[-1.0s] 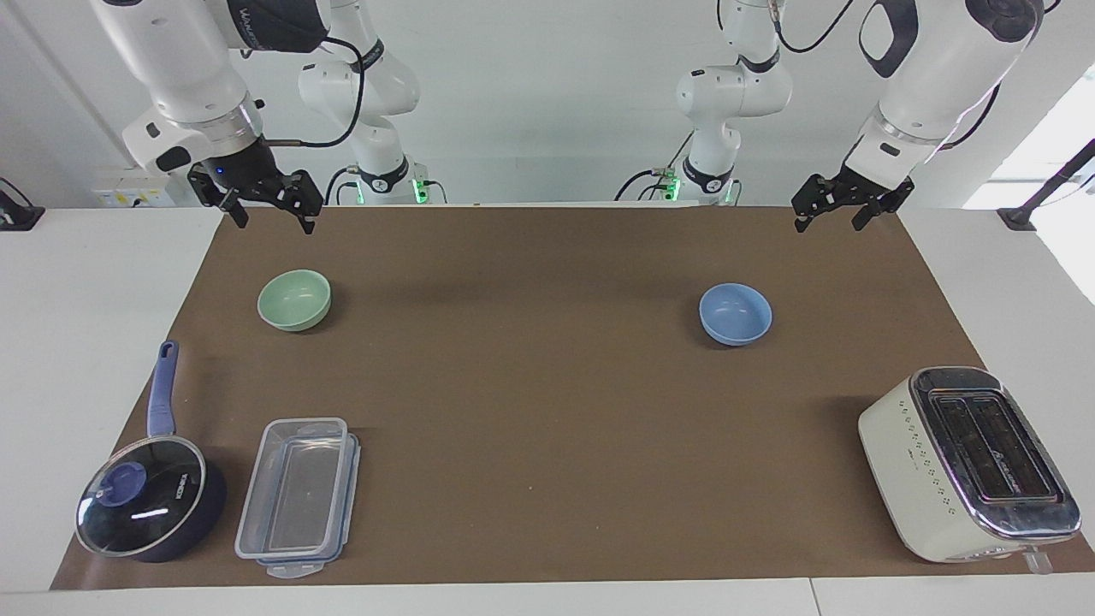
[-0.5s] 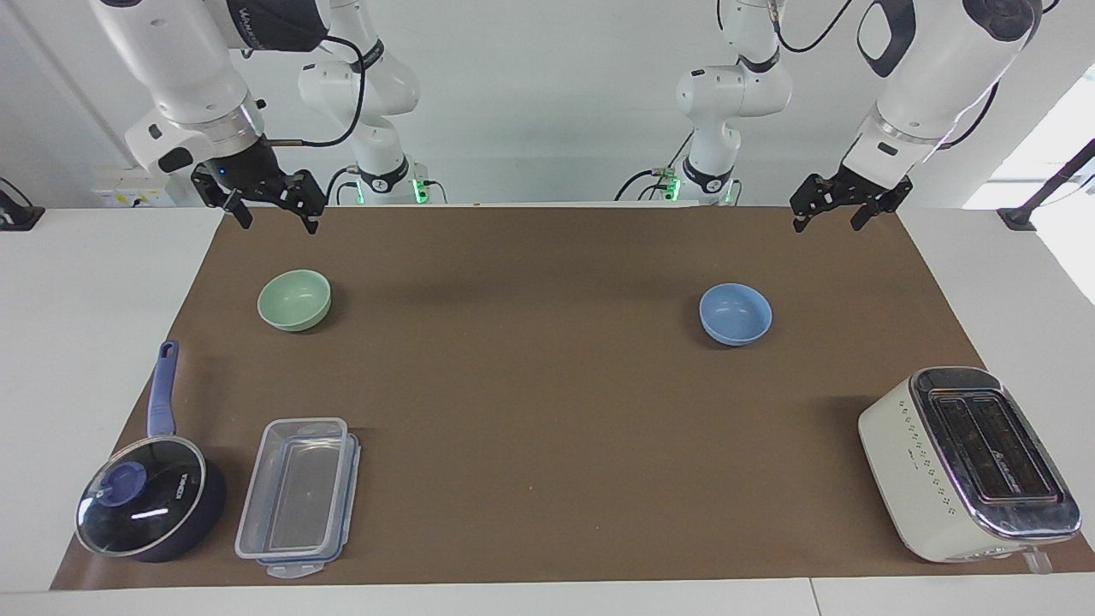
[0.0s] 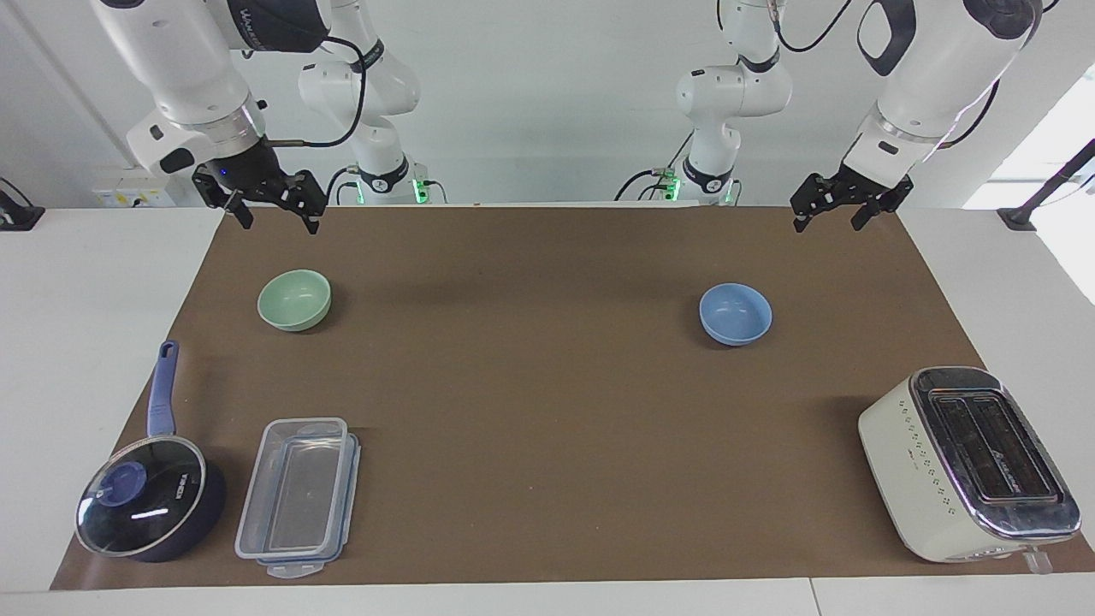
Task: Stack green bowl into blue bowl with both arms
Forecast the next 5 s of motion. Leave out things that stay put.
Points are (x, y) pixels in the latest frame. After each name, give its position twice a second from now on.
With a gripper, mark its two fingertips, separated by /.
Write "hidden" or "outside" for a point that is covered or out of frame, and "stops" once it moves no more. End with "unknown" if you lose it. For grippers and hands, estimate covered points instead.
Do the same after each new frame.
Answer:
green bowl: (294, 301) (294, 301) (294, 301) (294, 301) (294, 301) (294, 301) (296, 300) (300, 297) (339, 290) (434, 279) (523, 291)
blue bowl: (736, 315) (736, 315) (736, 315) (730, 315) (717, 320) (642, 318) (566, 315) stops
robot's left gripper: (802, 227)/(856, 225) (783, 276)/(833, 274) (747, 314)/(788, 314) (754, 317)/(769, 317) (767, 319)/(768, 319) (663, 316)/(665, 315) (591, 315)/(592, 315) (584, 319)/(594, 319) (615, 312)/(661, 307) (763, 277)/(814, 274) (796, 232)/(851, 231)
robot's right gripper: (251, 224)/(312, 229) (252, 225)/(313, 230) (248, 249)/(306, 254) (250, 276)/(302, 278) (235, 290)/(284, 290) (246, 301)/(286, 302) (269, 303)/(273, 303) (272, 300)/(274, 300) (291, 288)/(293, 288) (399, 283)/(402, 282) (489, 299)/(491, 298)

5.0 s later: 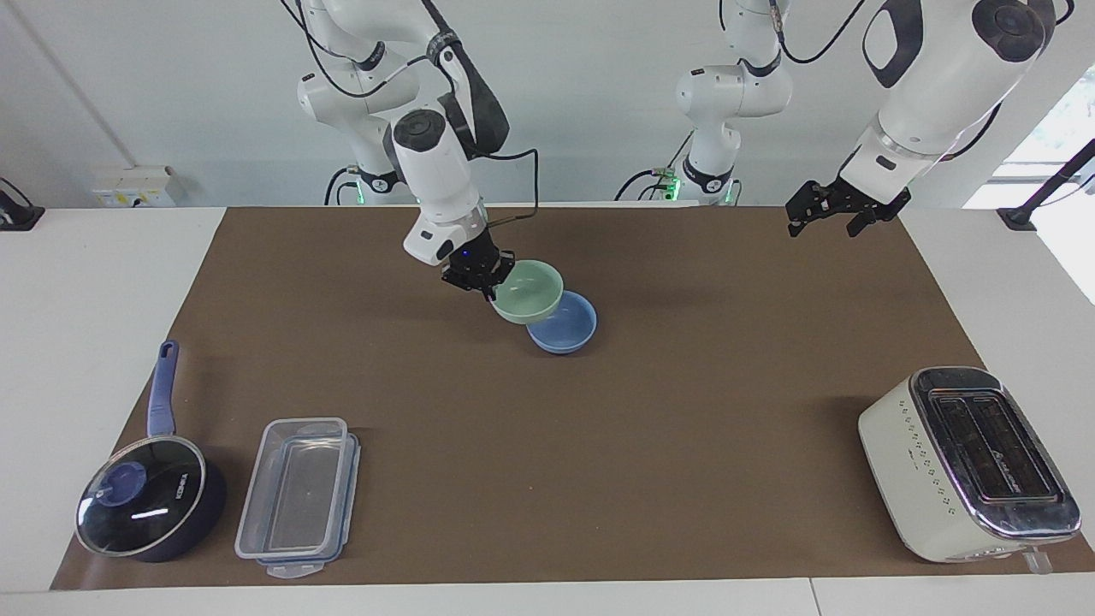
green bowl: (525, 291) (558, 303) (561, 308) (561, 313) stops
robot's left gripper: (796, 232)/(851, 231) (801, 231)/(858, 233) (808, 232)/(865, 234) (808, 233)/(866, 235) stops
robot's right gripper: (490, 299)/(493, 299) (522, 312)/(524, 311) (527, 316)/(529, 315) (526, 321)/(528, 321) (503, 318)/(536, 310) (391, 300)/(440, 298) (297, 288)/(348, 293) (261, 257)/(319, 263) (258, 246)/(318, 251) (255, 235)/(315, 240) (256, 233)/(316, 238)

